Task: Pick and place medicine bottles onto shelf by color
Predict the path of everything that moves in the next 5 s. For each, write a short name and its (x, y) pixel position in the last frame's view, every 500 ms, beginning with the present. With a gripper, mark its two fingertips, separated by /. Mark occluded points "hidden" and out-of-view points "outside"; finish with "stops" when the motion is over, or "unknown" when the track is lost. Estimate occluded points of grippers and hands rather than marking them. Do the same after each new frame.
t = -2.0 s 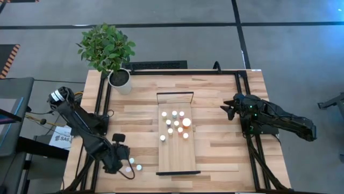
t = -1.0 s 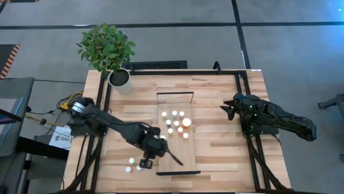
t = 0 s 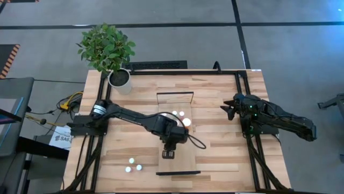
robot's left gripper: (174, 143)/(173, 147) (175, 140)/(175, 144) (176, 143)/(176, 147) (177, 139)/(177, 144) (177, 132)/(177, 139) (151, 129)/(150, 136) (133, 149)/(133, 156) (131, 151)/(131, 159) (131, 155)/(129, 164) (133, 156)/(131, 165) (134, 156)/(132, 165)

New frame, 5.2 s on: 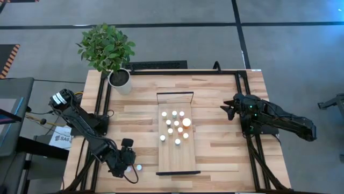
robot's left gripper: (134, 157)/(133, 164) (136, 157)/(135, 161) (147, 149)/(146, 153) (157, 147)/(157, 151) (167, 146)/(167, 150) (170, 147)/(169, 151) (171, 143)/(170, 147) (170, 142)/(170, 147) (172, 139)/(172, 146) (157, 138)/(157, 145) (129, 147)/(130, 154)

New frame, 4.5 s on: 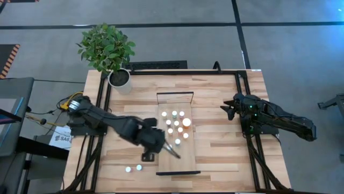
robot's left gripper: (157, 138)/(157, 145) (129, 147)/(130, 154) (126, 163)/(126, 170) (132, 173)/(131, 181) (130, 167)/(129, 174) (130, 165)/(129, 173) (129, 164)/(129, 173) (130, 165)/(130, 172) (130, 167)/(130, 171) (133, 158)/(133, 162) (144, 151)/(144, 155)

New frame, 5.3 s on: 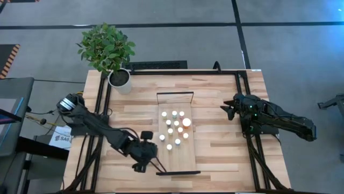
robot's left gripper: (153, 152)/(153, 156) (163, 156)/(162, 160) (166, 158)/(166, 162) (167, 156)/(166, 160) (167, 154)/(166, 159) (166, 153)/(165, 158) (165, 151)/(164, 155) (166, 148)/(164, 153) (166, 148)/(164, 153) (166, 145)/(163, 152) (145, 149)/(143, 157)

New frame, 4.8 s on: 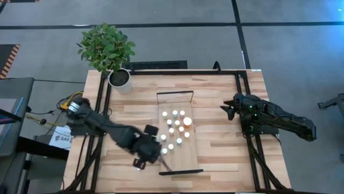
robot's left gripper: (155, 145)/(152, 152) (137, 160)/(136, 167) (138, 162)/(137, 171) (140, 162)/(139, 172) (141, 163)/(139, 172) (141, 164)/(140, 170) (141, 167)/(140, 171) (144, 160)/(143, 164) (160, 149)/(159, 153) (170, 151)/(169, 155) (184, 152)/(182, 156)

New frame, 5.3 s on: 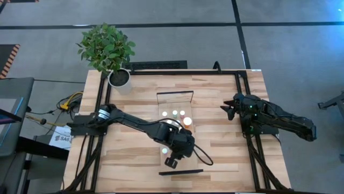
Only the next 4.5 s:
robot's left gripper: (185, 153)/(184, 156) (186, 153)/(184, 156) (187, 149)/(185, 152) (187, 147)/(185, 152) (188, 146)/(186, 152) (167, 131)/(165, 138) (140, 127)/(139, 135) (137, 131)/(134, 138) (134, 130)/(132, 137) (133, 127)/(129, 134)

